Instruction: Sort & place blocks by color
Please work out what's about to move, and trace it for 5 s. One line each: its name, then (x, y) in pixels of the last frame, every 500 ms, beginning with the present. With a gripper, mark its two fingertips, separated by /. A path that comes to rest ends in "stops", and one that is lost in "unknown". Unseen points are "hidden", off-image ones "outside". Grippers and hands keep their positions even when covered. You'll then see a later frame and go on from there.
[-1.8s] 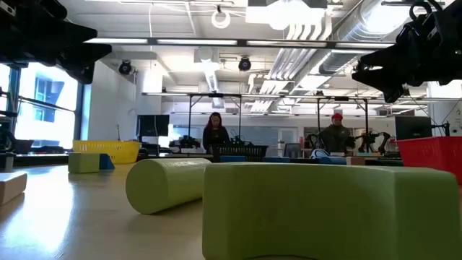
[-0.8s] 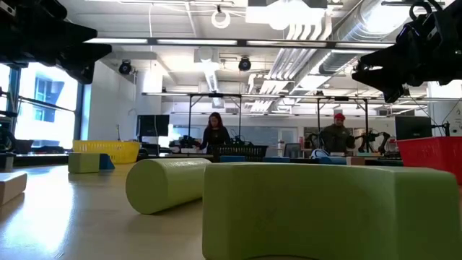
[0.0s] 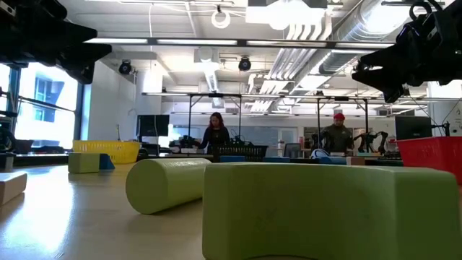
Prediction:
robot's left gripper: (109, 47)/(96, 35) (109, 47)/(96, 35) (109, 47)/(96, 35) (110, 44)/(96, 30) (119, 60)/(112, 47) (122, 57)/(119, 41) (130, 38)/(131, 23) (113, 87)/(120, 77) (96, 121)/(105, 116) (83, 148)/(93, 149) (75, 164)/(84, 169)

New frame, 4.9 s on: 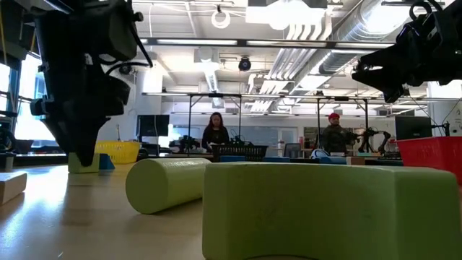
small green block: (84, 163) (97, 160) (161, 136) (221, 88) (219, 70) (227, 90) (228, 118) (225, 131) (222, 137) hidden hidden
robot's left gripper: (76, 161)/(86, 166) (86, 167)/(90, 170) (172, 140)/(177, 138) (228, 86)/(233, 84) (218, 74)/(223, 74) (226, 91)/(230, 92) (226, 124)/(230, 125) (223, 133)/(227, 134) (221, 132)/(227, 134) (221, 115)/(227, 116) (206, 67)/(210, 65)

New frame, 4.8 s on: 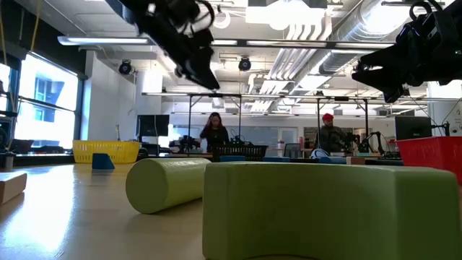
blue block: (333, 162) (333, 162) (333, 162) (333, 162) (333, 162) (333, 162) (333, 162) (334, 161) (337, 124) (380, 110) (420, 117)
robot's left gripper: (214, 87)/(218, 87) (193, 49)/(194, 43) (180, 57)/(180, 48) (183, 49)/(182, 39) (183, 49)/(182, 39) (181, 51)/(180, 41) (181, 51)/(180, 41) (181, 52)/(180, 42) (180, 53)/(179, 43) (178, 55)/(177, 46) (178, 56)/(177, 46)
robot's right gripper: (361, 62)/(354, 76) (357, 46)/(352, 63) (353, 29)/(350, 46) (329, 63)/(334, 69) (320, 101)/(320, 101) (339, 143)/(328, 138) (342, 168)/(329, 162) (341, 169)/(337, 167) (333, 128)/(332, 127) (378, 108)/(379, 108) (436, 114)/(436, 114)

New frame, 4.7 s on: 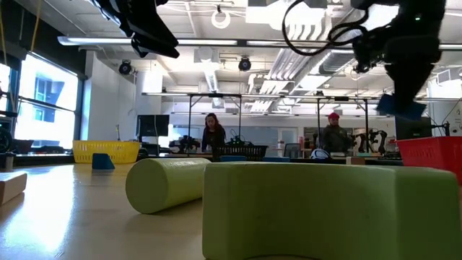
blue block: (401, 108) (432, 122) (458, 134) hidden hidden hidden hidden hidden hidden hidden hidden
flat natural wood block: (4, 188) (4, 188) (4, 188) (4, 188) (4, 188) (4, 188) (4, 188) (4, 188) (3, 188) (3, 188) (41, 166)
robot's left gripper: (178, 55)/(177, 46) (178, 55)/(177, 46) (173, 43)/(166, 31) (163, 31)/(149, 16) (134, 14)/outside (135, 18)/(102, 1) (74, 69)/(17, 58) (41, 103)/outside (26, 167)/outside (25, 196)/outside (48, 177)/(17, 180)
robot's right gripper: (402, 114)/(403, 114) (453, 121)/(452, 120) outside outside (448, 129)/(446, 122) (394, 101)/(396, 96) (383, 104)/(385, 99) (380, 105)/(383, 100) (377, 106)/(381, 100) (376, 106)/(380, 101) (370, 107)/(374, 103)

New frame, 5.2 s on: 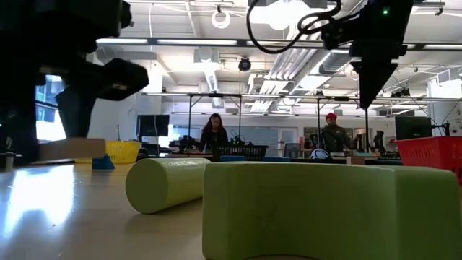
flat natural wood block: (66, 150) (92, 125) (119, 100) (132, 93) (125, 113) (119, 131) (118, 139) (117, 141) hidden hidden hidden
robot's left gripper: (76, 155)/(51, 157) (133, 88)/(124, 90) (136, 78)/(134, 79) (121, 90)/(123, 92) (106, 116)/(109, 119) (111, 128)/(113, 131) (110, 136)/(113, 140) (109, 136)/(114, 142) (117, 133)/(123, 137) (137, 127)/(142, 130) (140, 127)/(144, 129)
robot's right gripper: (363, 108)/(365, 105) (330, 102)/(333, 103) (308, 99)/(313, 100) (297, 99)/(303, 101) (294, 92)/(299, 98) (312, 70)/(311, 83) (340, 46)/(334, 65) (431, 60)/(411, 82) outside outside outside

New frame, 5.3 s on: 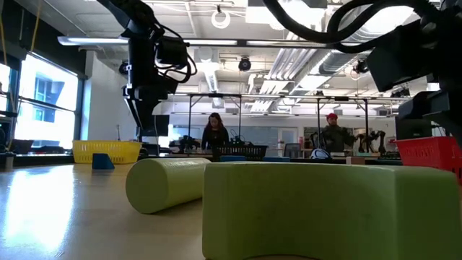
small green block: hidden (389, 148) (279, 113) (253, 110) (250, 109) (253, 132) hidden hidden hidden hidden hidden
robot's left gripper: (140, 127)/(144, 129) (145, 126)/(147, 129) (145, 125)/(144, 127) (140, 124)/(138, 126) (141, 123)/(138, 125) (133, 119)/(127, 121) (108, 114)/(97, 115) (48, 104)/(28, 102) outside outside outside
robot's right gripper: outside (382, 151)/(375, 152) (277, 118)/(278, 118) (252, 112)/(255, 111) (248, 111)/(252, 111) (250, 139)/(254, 139) (252, 141)/(259, 140) (250, 129)/(257, 129) (243, 109)/(250, 110) (241, 91)/(248, 93) (242, 70)/(250, 74)

